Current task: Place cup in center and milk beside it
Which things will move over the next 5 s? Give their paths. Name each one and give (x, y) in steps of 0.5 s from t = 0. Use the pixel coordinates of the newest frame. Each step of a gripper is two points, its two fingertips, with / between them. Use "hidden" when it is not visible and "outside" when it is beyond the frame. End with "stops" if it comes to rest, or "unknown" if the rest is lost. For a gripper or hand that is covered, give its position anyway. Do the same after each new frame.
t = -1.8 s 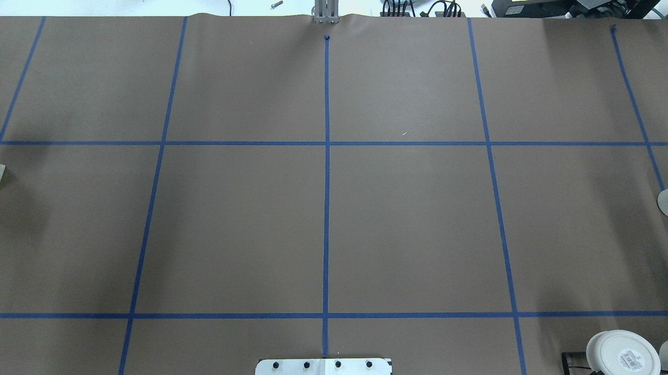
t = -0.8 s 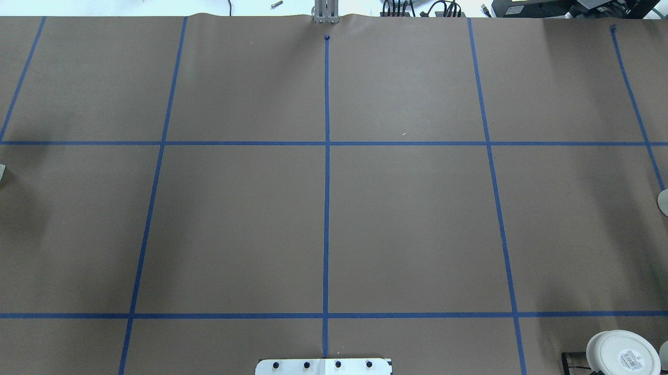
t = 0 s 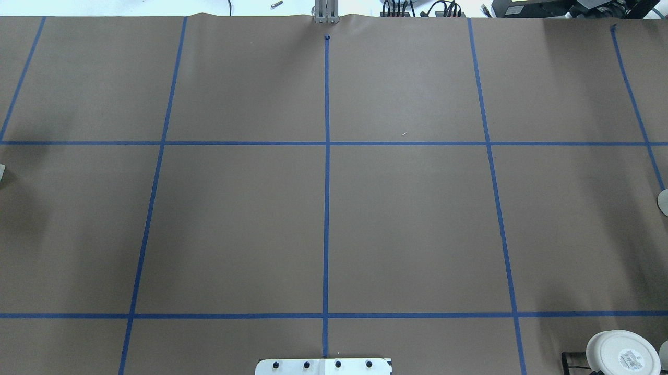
white mug: (666, 202) (666, 202) (666, 202) (667, 201) hidden hidden (486, 138) (446, 153) (379, 178) (318, 202) (320, 207)
robot's right gripper: outside outside outside outside outside (627, 156)/(629, 156) (504, 129)/(506, 128) (380, 173)/(382, 173) (313, 202)/(315, 202) (305, 209)/(307, 209) (304, 209)/(308, 209)

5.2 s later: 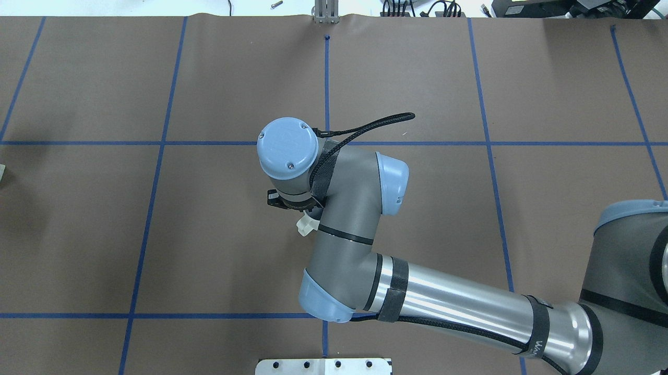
robot's right gripper: (301, 208)/(310, 208) (280, 174)/(325, 174) (382, 96)/(429, 94) (577, 87)/(620, 76) outside outside stops

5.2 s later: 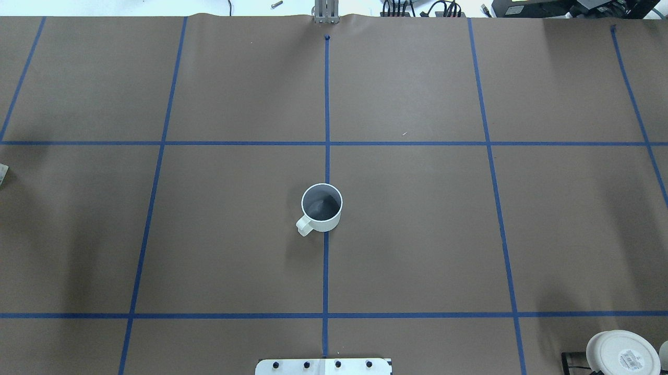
blue and white milk carton: (2, 173) (23, 156) (44, 139) (94, 134) (234, 166) (266, 180) (276, 186) stops
robot's left gripper: outside outside outside (104, 110)/(128, 106) (220, 152)/(244, 149) (258, 170)/(282, 166) (260, 173)/(284, 170) (263, 176)/(287, 173) (261, 178)/(286, 175) (247, 169)/(292, 165) (192, 124)/(240, 128)

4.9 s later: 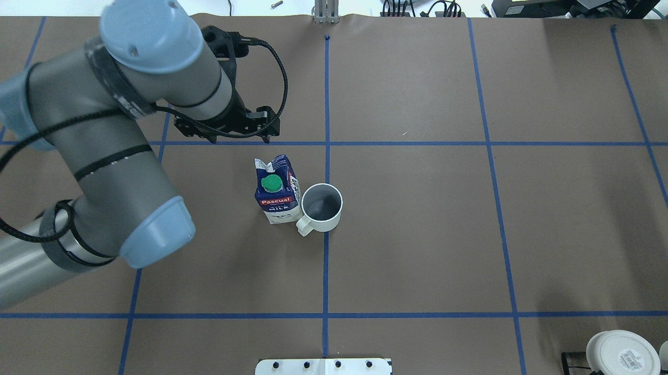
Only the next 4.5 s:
robot's left gripper: (213, 137)/(261, 138) (91, 92)/(137, 105) outside outside outside outside outside outside outside outside

